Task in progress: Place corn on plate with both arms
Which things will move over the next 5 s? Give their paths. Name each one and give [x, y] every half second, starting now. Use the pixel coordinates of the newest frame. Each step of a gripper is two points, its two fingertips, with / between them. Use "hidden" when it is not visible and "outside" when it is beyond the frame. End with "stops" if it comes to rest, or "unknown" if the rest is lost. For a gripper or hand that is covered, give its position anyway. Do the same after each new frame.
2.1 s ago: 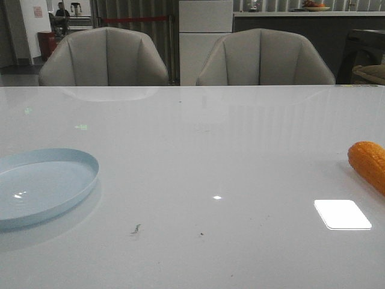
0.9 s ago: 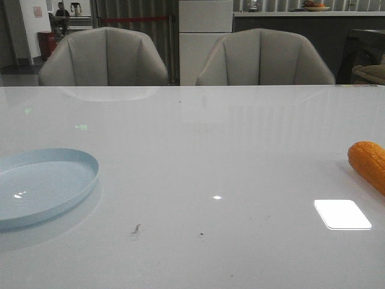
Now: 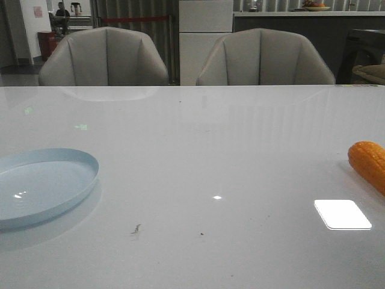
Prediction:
light blue plate: [31, 187] [31, 187] [31, 187] [31, 187] [31, 187] [31, 187] [31, 187] [32, 187] [37, 186] [52, 166] [115, 103]
robot's left gripper: outside outside outside outside outside outside outside outside outside outside [66, 102]/[73, 100]

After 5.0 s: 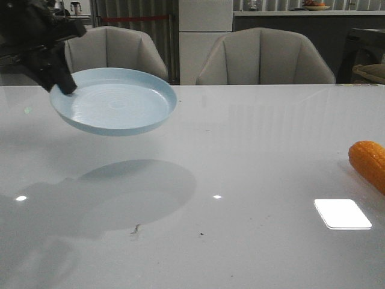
light blue plate: [114, 101] [171, 158] [179, 171] stops
robot's left gripper: [63, 102]/[70, 100] [122, 152]/[128, 151] [126, 162]/[141, 161] [121, 162]/[144, 159] [100, 55]/[123, 57] outside outside outside outside outside outside
robot's right gripper: outside outside outside outside outside outside outside outside outside [367, 137]/outside [361, 178]/outside

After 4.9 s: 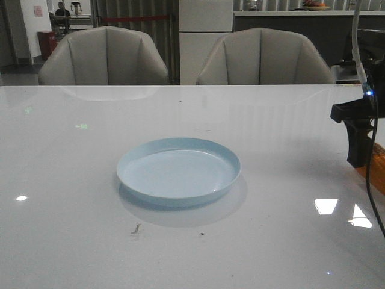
orange corn cob: [380, 169] [383, 170] [351, 130] [245, 101] [198, 149] [185, 158] [180, 161] stops
robot's right gripper: [362, 173]/outside [364, 180]/outside [327, 139]/[356, 137] [219, 102]/[245, 101] [168, 152]/[194, 148] [158, 142]/[189, 138] [155, 118]/[190, 115] outside outside outside outside

